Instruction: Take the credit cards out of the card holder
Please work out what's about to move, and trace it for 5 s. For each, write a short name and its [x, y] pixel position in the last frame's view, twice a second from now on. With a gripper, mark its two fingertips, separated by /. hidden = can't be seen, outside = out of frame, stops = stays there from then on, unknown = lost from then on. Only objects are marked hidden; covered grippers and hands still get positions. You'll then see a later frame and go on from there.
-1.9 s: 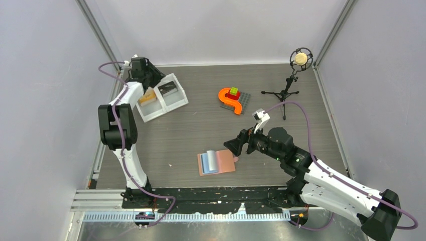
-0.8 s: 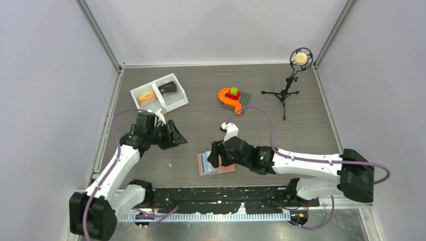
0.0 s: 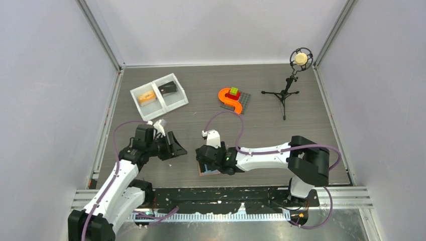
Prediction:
pink card holder: [216, 162] [216, 162] [211, 162] [209, 164] stops
robot's left gripper: [179, 154]/[186, 151] [179, 154]/[186, 151] [178, 153]/[186, 151] [185, 157]/[190, 155] [197, 157]/[198, 156] [202, 156]/[203, 156] [214, 153]/[215, 153] [207, 147]/[209, 147] [186, 150]/[190, 149] [186, 156]/[189, 155] [187, 158]/[190, 157]
robot's right gripper: [202, 164]/[217, 159] [202, 164]/[217, 160] [205, 163]/[212, 160] [205, 163]/[210, 161] [204, 163]/[208, 162] [203, 162]/[209, 161] [210, 156]/[221, 154] [208, 161]/[213, 159] [193, 167]/[207, 161] [197, 170]/[210, 163] [195, 170]/[209, 163]

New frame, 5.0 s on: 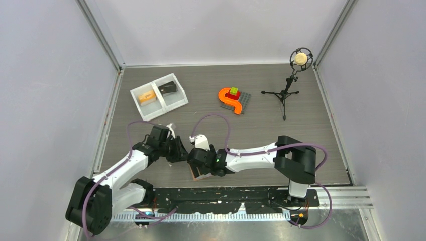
orange credit card: [202, 167] hidden hidden [201, 166] [201, 166] hidden hidden hidden hidden hidden [218, 160]
robot's right gripper: [196, 170]/[209, 163] [196, 169]/[208, 163] [198, 168]/[208, 164] [199, 167]/[209, 163] [193, 167]/[206, 161] [194, 170]/[207, 164] [195, 170]/[206, 165] [198, 168]/[207, 164] [200, 166]/[210, 161] [210, 160]/[220, 157] [217, 157]/[225, 154]

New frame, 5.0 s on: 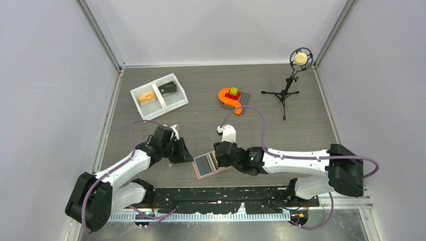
orange credit card: [218, 160] [218, 160] [218, 160] [217, 160] [216, 160] [213, 161] [205, 161] [201, 155] stops
robot's left gripper: [190, 160]/[193, 159] [200, 159]/[203, 158] [204, 159]/[207, 157] [206, 159]/[209, 157] [209, 159]/[212, 157] [209, 158]/[210, 158] [198, 156]/[199, 156] [195, 152]/[195, 152] [195, 152]/[195, 151] [194, 152]/[195, 152] [186, 151]/[194, 146]
robot's right gripper: [217, 157]/[225, 154] [219, 155]/[224, 153] [218, 158]/[222, 156] [217, 158]/[221, 158] [217, 158]/[221, 158] [218, 158]/[221, 158] [221, 155]/[225, 155] [214, 156]/[218, 150] [209, 168]/[211, 159] [204, 161]/[205, 160] [207, 160]/[207, 159]

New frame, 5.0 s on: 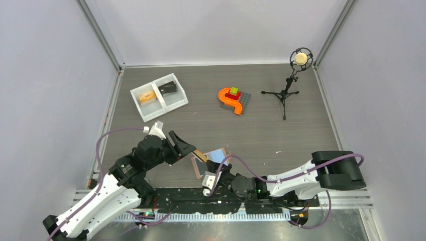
orange credit card: [200, 156] [206, 149] [210, 143] [207, 148] [207, 145] [192, 129] [163, 106] [147, 97] stops
robot's left gripper: [187, 153]/[195, 147] [185, 149]/[194, 147] [193, 150]/[200, 150] [195, 148]/[202, 149] [198, 146]/[198, 146] [188, 133]/[188, 133] [153, 103]/[153, 103] [138, 98]/[138, 97] [140, 93]/[140, 93] [140, 93]/[141, 91] [138, 93]/[141, 90]
robot's right gripper: [207, 160]/[207, 160] [216, 151]/[216, 150] [219, 147]/[220, 147] [217, 149]/[217, 149] [217, 149]/[217, 149] [219, 152]/[223, 142] [220, 153]/[225, 143] [219, 152]/[225, 141] stops

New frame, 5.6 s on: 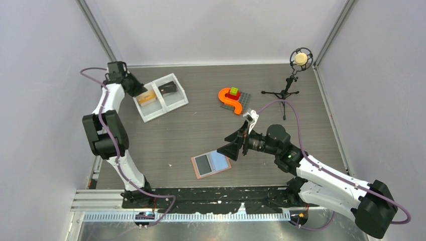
robot's left gripper: [147, 90]/[147, 89] [169, 92]/[169, 91] [172, 90]/[172, 90] [173, 91]/[173, 90] [173, 91]/[173, 91] [175, 94]/[175, 93] [175, 92]/[175, 91] [175, 88]/[175, 87] [169, 85]/[170, 85] [172, 109]/[175, 107] [181, 151]/[184, 150]
robot's right gripper: [218, 149]/[225, 139] [219, 150]/[226, 139] [218, 150]/[225, 139] [217, 149]/[224, 138] [217, 149]/[224, 138] [217, 149]/[224, 138] [217, 149]/[225, 138] [218, 149]/[226, 138] [222, 140]/[235, 133] [225, 144]/[235, 142] [212, 159]/[215, 158]

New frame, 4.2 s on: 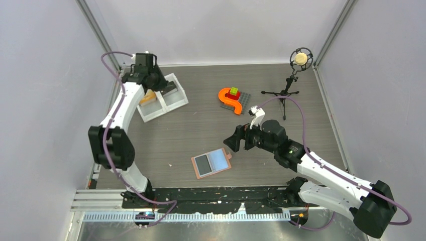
robot's left gripper: [167, 86]/[169, 85] [176, 127]/[180, 126] [184, 156]/[186, 155] [195, 157]/[196, 157] [197, 158]/[197, 158] [195, 162]/[195, 162] stops
robot's right gripper: [225, 141]/[238, 135] [221, 149]/[226, 147] [210, 160]/[213, 159] [209, 165]/[211, 164] [207, 164]/[210, 163] [206, 163]/[209, 162] [207, 164]/[210, 163] [208, 163]/[211, 163] [207, 164]/[209, 163] [208, 163]/[209, 163] [210, 162]/[210, 162]

